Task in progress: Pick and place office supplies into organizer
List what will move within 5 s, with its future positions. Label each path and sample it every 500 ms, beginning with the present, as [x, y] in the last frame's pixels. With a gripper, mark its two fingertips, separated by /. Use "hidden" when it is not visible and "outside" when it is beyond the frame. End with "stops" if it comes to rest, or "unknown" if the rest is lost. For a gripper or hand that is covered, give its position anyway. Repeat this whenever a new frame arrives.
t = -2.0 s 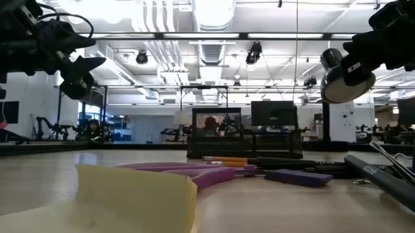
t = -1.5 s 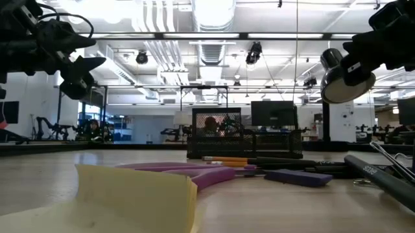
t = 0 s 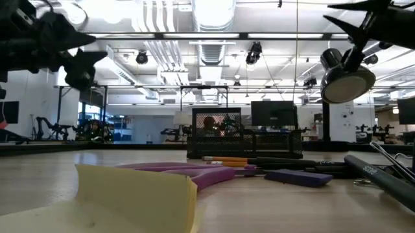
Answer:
robot's left gripper: [106, 61]/[96, 49] [104, 11]/outside [135, 35]/[133, 20] [174, 59]/[175, 45] [183, 14]/outside [194, 22]/[191, 7] [171, 47]/[173, 35] [150, 48]/[150, 48] [139, 65]/[139, 65] [135, 71]/[135, 71] [133, 75]/[133, 75]
robot's right gripper: [323, 8]/[320, 15] [301, 16]/[300, 23] [285, 28]/[286, 32] [285, 60]/[287, 63] [301, 69]/[304, 70] [299, 61]/[301, 63] [300, 63]/[299, 70] [312, 84]/[309, 90] [346, 124]/[345, 124] [326, 135]/[327, 135] [323, 156]/[324, 156]

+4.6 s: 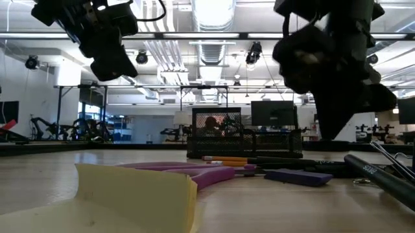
orange pencil: [263, 160] [263, 160] [263, 160] [263, 160] [263, 160] [263, 160] [263, 160] [258, 160] [258, 160] [257, 149] [257, 149]
robot's left gripper: [134, 74]/[134, 74] [134, 75]/[134, 75] [144, 77]/[144, 77] [162, 91]/[162, 91] [164, 90]/[164, 90] [168, 89]/[168, 89] [169, 90]/[169, 90] [169, 93]/[169, 93] [173, 102]/[173, 102] [180, 107]/[180, 107] [183, 110]/[182, 109]
robot's right gripper: [328, 143]/[328, 143] [322, 156]/[322, 156] [324, 157]/[324, 157] [330, 158]/[330, 158] [340, 163]/[340, 163] [330, 160]/[330, 161] [328, 161]/[328, 161] [324, 160]/[324, 160] [320, 158]/[320, 159] [323, 166]/[323, 166] [325, 169]/[325, 169]

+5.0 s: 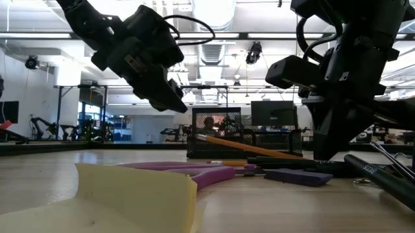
robot's left gripper: [183, 110]/[182, 109] [195, 123]/[191, 120] [197, 129]/[192, 127] [193, 139]/[189, 139] [195, 138]/[191, 137] [196, 134]/[192, 132] [195, 134]/[193, 134] [195, 137]/[192, 136] [198, 134]/[194, 133] [200, 138]/[198, 137] [198, 139]/[196, 138]

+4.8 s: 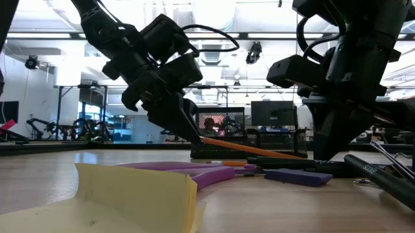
orange pencil: [256, 150] [253, 146] [250, 141] [213, 93] [190, 84] [193, 92] [201, 102] [203, 109] [207, 116] stops
robot's left gripper: [198, 139]/[196, 138] [197, 139]/[197, 139] [188, 135]/[187, 135] [165, 77]/[165, 77] [151, 54]/[151, 54] [168, 64]/[167, 65] [176, 77]/[176, 77] [182, 71]/[177, 75] [168, 48]/[169, 45] [142, 95]/[139, 94] [148, 105]/[148, 104]
robot's right gripper: [322, 169]/[322, 169] [321, 168]/[322, 168] [304, 139]/[304, 139] [283, 73]/[283, 73] [288, 73]/[289, 73] [308, 97]/[308, 97] [309, 102]/[309, 102] [301, 104]/[301, 104] [314, 125]/[314, 125] [386, 145]/[386, 145] [393, 154]/[393, 155]

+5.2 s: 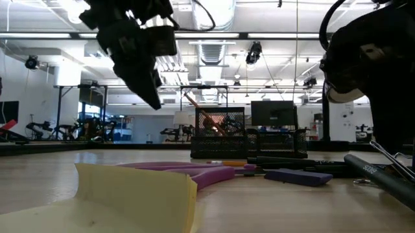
orange pencil: [280, 164] [314, 125] [290, 155] [292, 161] [293, 161] [283, 161] [269, 166] stops
robot's left gripper: [156, 107]/[156, 106] [166, 111]/[166, 111] [164, 113]/[164, 113] [169, 110]/[169, 110] [173, 107]/[173, 107] [174, 108]/[174, 108] [172, 107]/[172, 107] [158, 133]/[159, 130] [155, 132]/[154, 131] [164, 124]/[165, 122] [177, 134]/[180, 131]
robot's right gripper: [389, 154]/[389, 154] [378, 174]/[379, 174] [375, 170]/[376, 170] [345, 142]/[345, 142] [319, 159]/[319, 159] [284, 164]/[284, 164] [274, 157]/[274, 157] [271, 155]/[271, 155] [266, 121]/[266, 121] [283, 106]/[283, 106] [292, 118]/[293, 118]

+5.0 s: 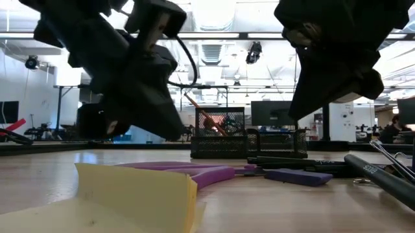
orange pencil: [266, 166] [266, 166] [267, 156] [269, 151] [275, 154] [280, 157] [280, 164] [280, 164] [280, 164] [280, 164] hidden
black marker pen: [385, 181] [385, 181] [385, 181] [385, 181] [385, 181] [385, 181] [392, 186] stops
robot's left gripper: [177, 134]/[180, 131] [165, 159]/[167, 157] [167, 161]/[169, 160] [169, 166]/[171, 164] [168, 166]/[170, 165] [168, 166]/[170, 165] [169, 166]/[171, 165] [169, 166]/[171, 165] [176, 163]/[178, 162] [186, 155]/[188, 153] [186, 161]/[188, 160]
robot's right gripper: [292, 118]/[293, 118] [294, 119]/[294, 119] [296, 122]/[296, 122] [296, 123]/[296, 123] [313, 119]/[313, 119] [343, 133]/[333, 132] [356, 153]/[342, 150] [322, 143]/[313, 138] [316, 154]/[308, 149] stops

